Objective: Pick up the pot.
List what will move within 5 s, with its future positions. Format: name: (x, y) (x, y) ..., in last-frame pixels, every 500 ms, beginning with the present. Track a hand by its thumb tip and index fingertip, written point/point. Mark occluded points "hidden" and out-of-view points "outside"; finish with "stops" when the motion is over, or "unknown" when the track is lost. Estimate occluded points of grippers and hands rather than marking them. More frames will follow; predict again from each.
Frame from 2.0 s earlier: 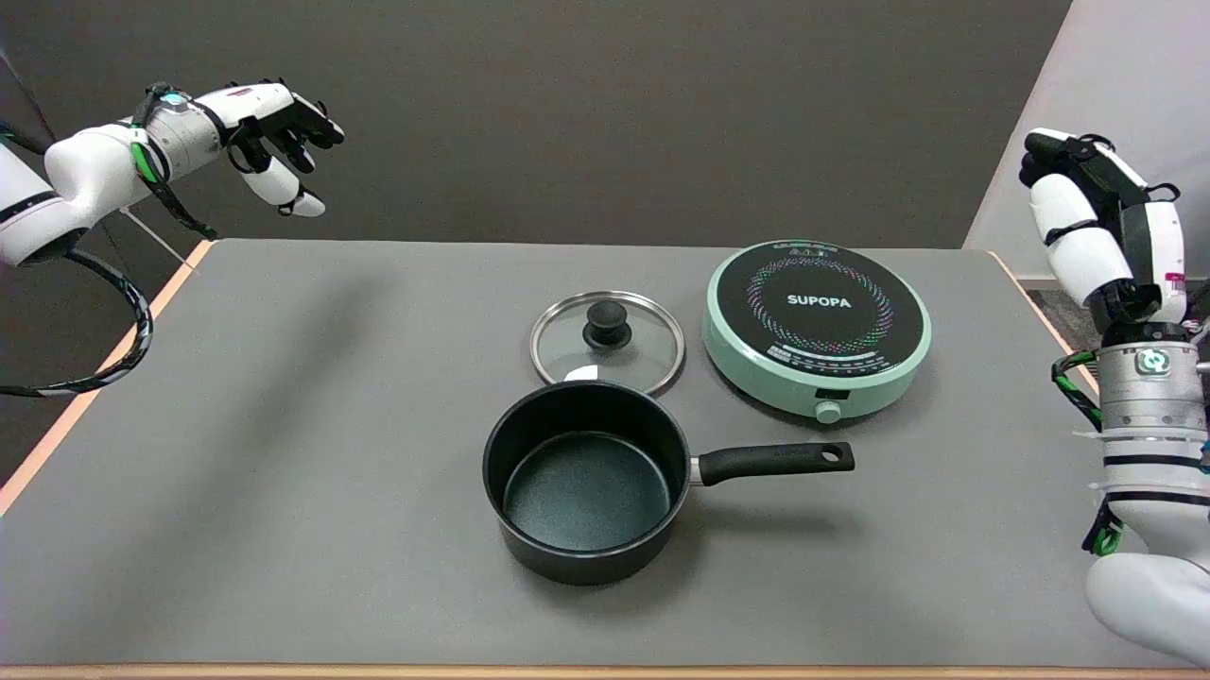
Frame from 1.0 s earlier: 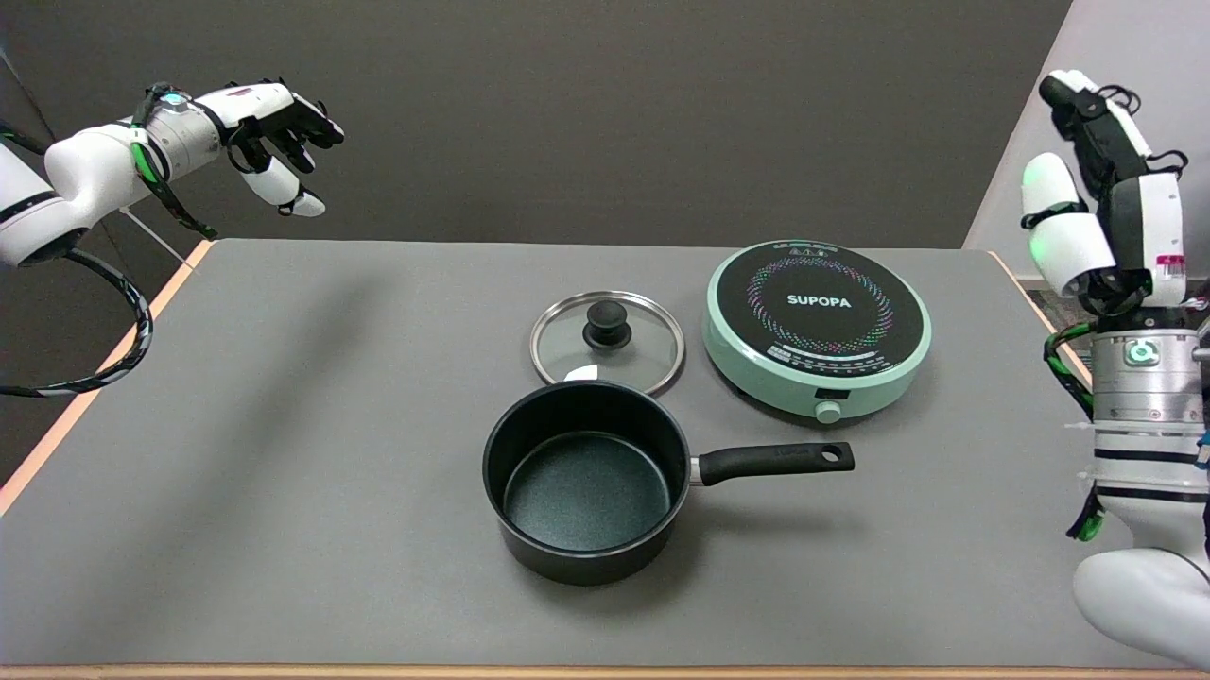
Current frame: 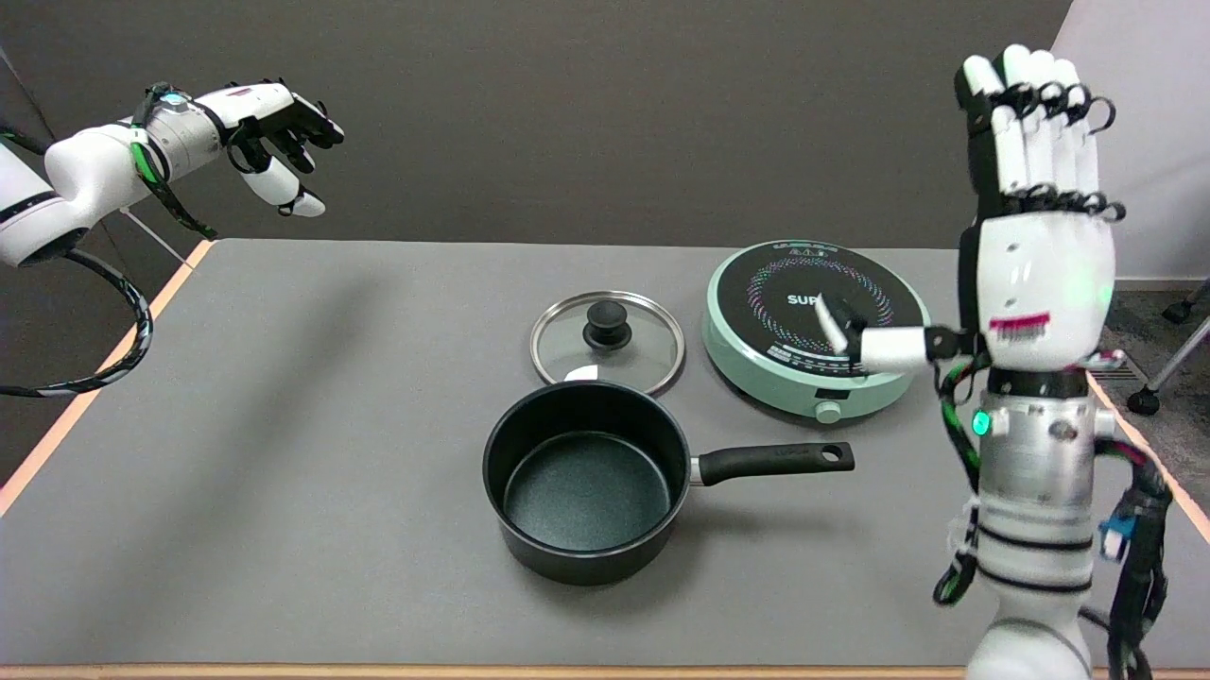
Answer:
right robot hand: (822, 298)/(972, 66) (762, 377)/(891, 148) (707, 470)/(806, 249) (691, 549)/(765, 322) (700, 612)/(754, 368) (718, 600)/(753, 359) (731, 586)/(756, 346) (739, 565)/(756, 329) (745, 553)/(764, 319) (745, 542)/(760, 312) (751, 519)/(740, 345)

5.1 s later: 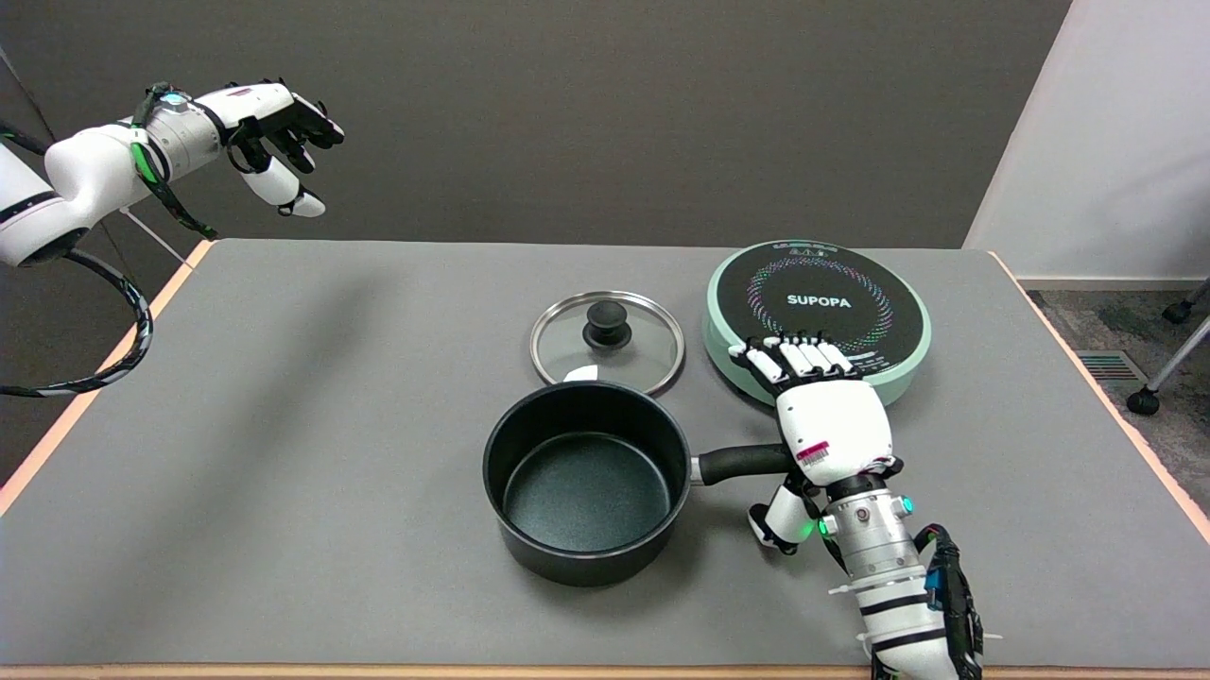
right robot hand: (752, 514)/(735, 351) (747, 502)/(724, 329) (740, 519)/(716, 334) (737, 546)/(715, 355) (737, 548)/(720, 383) (735, 550)/(722, 400) (729, 533)/(735, 428) (729, 519)/(743, 440) (729, 513)/(754, 448) (737, 501)/(764, 452) (749, 487)/(771, 453)

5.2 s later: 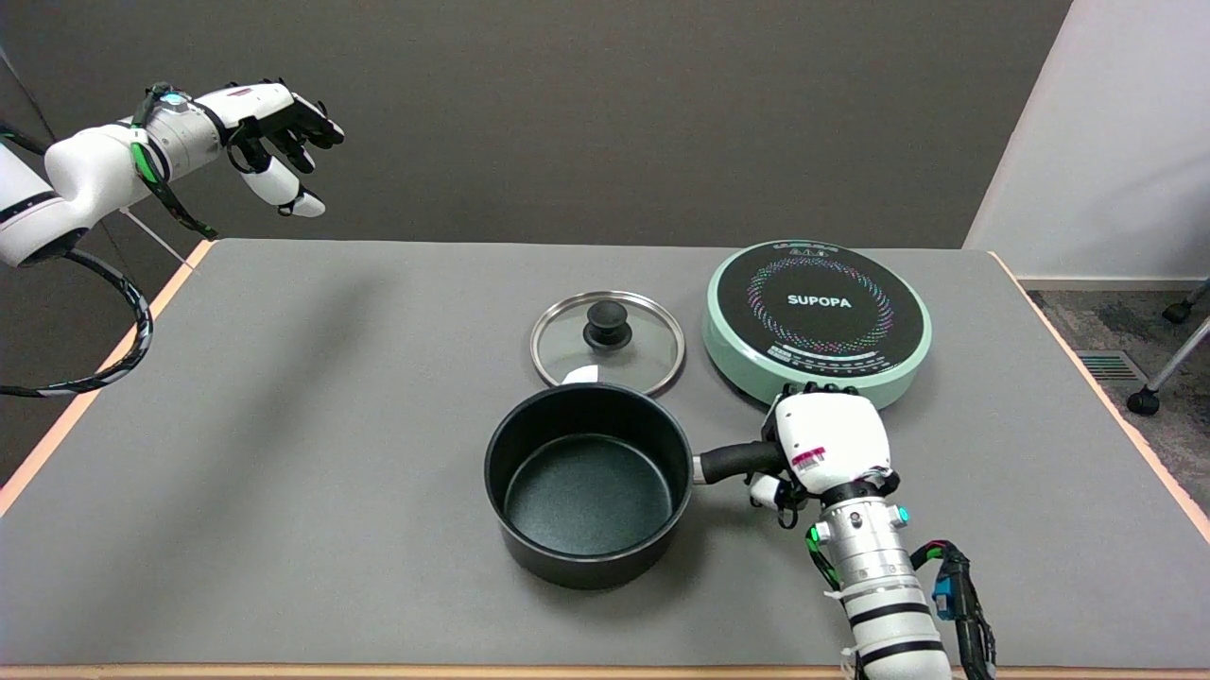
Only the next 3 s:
black saucepan: (607, 482) (611, 465) (611, 451) (618, 421) (633, 378) (679, 282) (724, 187)
right robot hand: (754, 482)/(773, 453) (758, 468)/(779, 446) (758, 463)/(781, 440) (762, 440)/(788, 418) (773, 407)/(802, 385) (811, 334)/(845, 308) (849, 261)/(887, 230)

